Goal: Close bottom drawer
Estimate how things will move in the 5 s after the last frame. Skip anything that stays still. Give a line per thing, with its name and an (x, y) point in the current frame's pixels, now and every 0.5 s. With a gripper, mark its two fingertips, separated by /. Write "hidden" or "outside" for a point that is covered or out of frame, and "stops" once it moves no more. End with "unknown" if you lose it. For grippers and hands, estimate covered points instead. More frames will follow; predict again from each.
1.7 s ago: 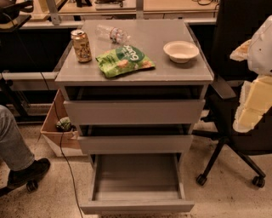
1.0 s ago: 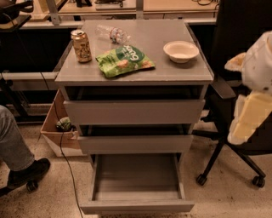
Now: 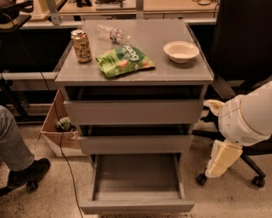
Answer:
robot gripper: (204, 103)/(208, 175) (190, 115)/(191, 183) (176, 128)/(174, 191) (167, 135)/(162, 195) (167, 135)/(160, 195) (156, 144)/(151, 199) (146, 150)/(143, 201) (138, 156)/(134, 204) (136, 161)/(130, 207) (135, 164)/(129, 208) (134, 166)/(128, 209)

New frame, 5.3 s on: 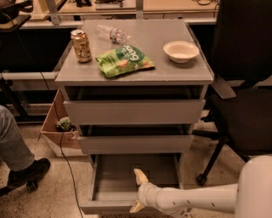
gray bottom drawer: (137, 184) (137, 184) (137, 184) (137, 184) (137, 184) (137, 184) (137, 184) (137, 180) (136, 177) (136, 173) (136, 173)
robot gripper: (135, 169)/(130, 212) (137, 184)/(134, 209) (140, 197)/(137, 207) (143, 201)/(142, 206) (144, 206)/(143, 210) (142, 208)/(141, 212) (139, 207)/(137, 211) (139, 203)/(138, 206) (137, 198)/(136, 202) (133, 191)/(132, 195) (131, 189)/(130, 192)

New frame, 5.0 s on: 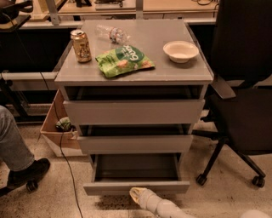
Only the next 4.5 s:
gray bottom drawer: (136, 173) (136, 170) (136, 167) (136, 164) (136, 162) (136, 160) stops
robot gripper: (131, 189)/(130, 192) (130, 184)/(128, 187) (127, 181)/(125, 184) (125, 175)/(123, 177) (122, 171)/(120, 173) (120, 166)/(118, 168) (119, 163)/(118, 166) (123, 163)/(122, 165) (136, 161)/(135, 163) (145, 160)/(144, 162)

